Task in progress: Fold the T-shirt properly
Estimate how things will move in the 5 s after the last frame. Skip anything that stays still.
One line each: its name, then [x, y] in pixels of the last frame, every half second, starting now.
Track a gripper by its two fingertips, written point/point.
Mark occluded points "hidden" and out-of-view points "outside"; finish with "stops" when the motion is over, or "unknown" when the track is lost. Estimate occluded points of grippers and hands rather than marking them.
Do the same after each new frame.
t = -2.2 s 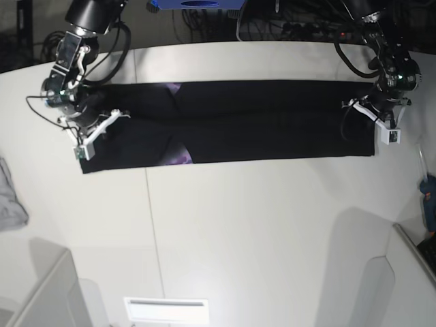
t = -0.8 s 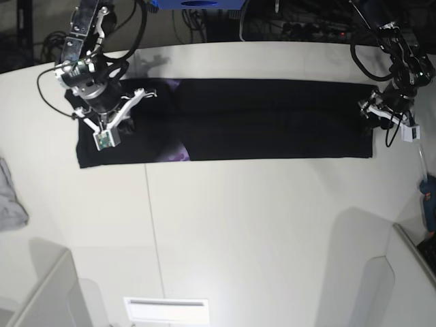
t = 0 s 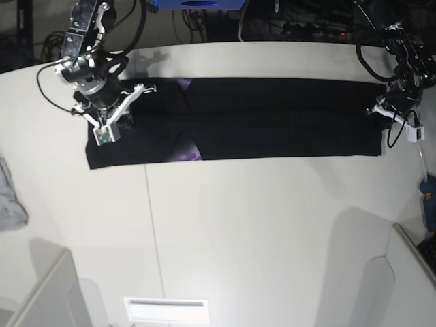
black T-shirt: [232, 119] [231, 119] [215, 119] [202, 120] [195, 120] [193, 120] stops
robot's left gripper: [378, 132]/[376, 132] [374, 134]/[372, 134] [327, 133]/[325, 132] [278, 137]/[276, 137] [242, 139]/[239, 138] [228, 141]/[225, 140] [214, 135]/[212, 134] [211, 134]/[208, 134] [213, 135]/[206, 133] [185, 139]/[161, 124] [307, 141]/[307, 141]
robot's right gripper: [131, 132]/[131, 132] [131, 132]/[131, 132] [131, 132]/[131, 132] [131, 132]/[130, 132] [130, 132]/[130, 132] [130, 134]/[130, 134] [130, 134]/[130, 134] [130, 133]/[130, 133] [130, 133]/[129, 133] [130, 134]/[130, 134] [93, 149]/[74, 147]

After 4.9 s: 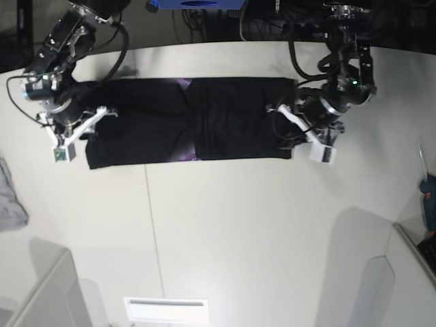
black T-shirt: [189, 120] [189, 120] [189, 120] [189, 120] [178, 118] [164, 123] [157, 126] [153, 127] [150, 126] stops
robot's left gripper: [277, 147]/[277, 147] [343, 122]/[342, 122] [318, 117]/[318, 117] [299, 127]/[299, 127] [275, 132]/[275, 132] [242, 134]/[242, 134] [215, 141]/[215, 141] [209, 141]/[208, 141] [192, 144]/[192, 144] [186, 141]/[186, 141] [187, 136]/[187, 136]
robot's right gripper: [97, 142]/[88, 141] [96, 145]/[76, 140] [99, 140]/[82, 135] [109, 137]/[93, 130] [98, 130]/[97, 130] [94, 147]/[92, 147] [102, 157]/[100, 156] [117, 154]/[114, 154] [125, 158]/[122, 158] [131, 151]/[129, 150] [143, 146]/[141, 146]

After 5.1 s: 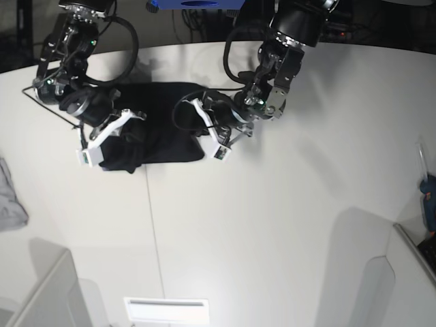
robot's left gripper: [190, 134]/[190, 134] [196, 131]/[195, 131] [262, 124]/[262, 124] [307, 116]/[307, 116] [308, 116]/[308, 116] [309, 117]/[309, 117] [319, 118]/[319, 118] [317, 117]/[317, 117] [296, 116]/[296, 116] [250, 132]/[230, 124] [218, 131]/[193, 123]
robot's right gripper: [139, 144]/[137, 144] [151, 144]/[149, 143] [153, 139]/[151, 138] [162, 140]/[145, 137] [194, 134]/[176, 133] [227, 125]/[209, 128] [173, 158]/[165, 159] [197, 162]/[197, 162] [213, 169]/[213, 169] [134, 164]/[134, 164] [108, 155]/[108, 155]

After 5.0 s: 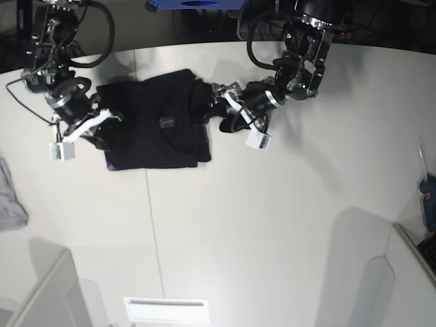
black T-shirt: [155, 123] [155, 123] [155, 123] [160, 120] [179, 114] [203, 111] [217, 109] [213, 109] [211, 108] [212, 109] [214, 112]
robot's left gripper: [218, 131]/[193, 123] [201, 136]/[178, 129] [196, 136]/[189, 135] [198, 131]/[196, 130] [213, 132]/[211, 130] [236, 144]/[234, 141] [240, 148]/[240, 145] [213, 146]/[214, 143] [205, 147]/[205, 144] [203, 161]/[207, 141] [200, 200]/[208, 166]
robot's right gripper: [108, 155]/[108, 155] [97, 152]/[96, 152] [96, 153]/[96, 153] [80, 148]/[80, 147] [72, 119]/[72, 119] [81, 99]/[81, 99] [88, 94]/[88, 94] [91, 86]/[91, 86] [90, 86]/[90, 86] [90, 86]/[90, 86] [104, 90]/[104, 90]

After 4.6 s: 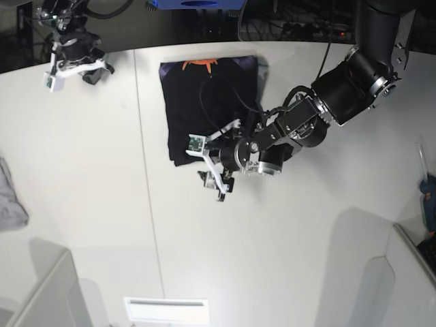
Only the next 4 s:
robot's left gripper: [202, 170]/[207, 143] [190, 200]/[198, 165] [206, 248]/[205, 247] [307, 143]/[307, 143] [311, 53]/[311, 53] [321, 9]/[320, 9] outside outside outside
robot's right gripper: [90, 86]/[90, 86] [109, 92]/[108, 92] [87, 95]/[87, 95] [61, 88]/[60, 88] [81, 42]/[81, 42] [98, 2]/[98, 2] outside outside outside

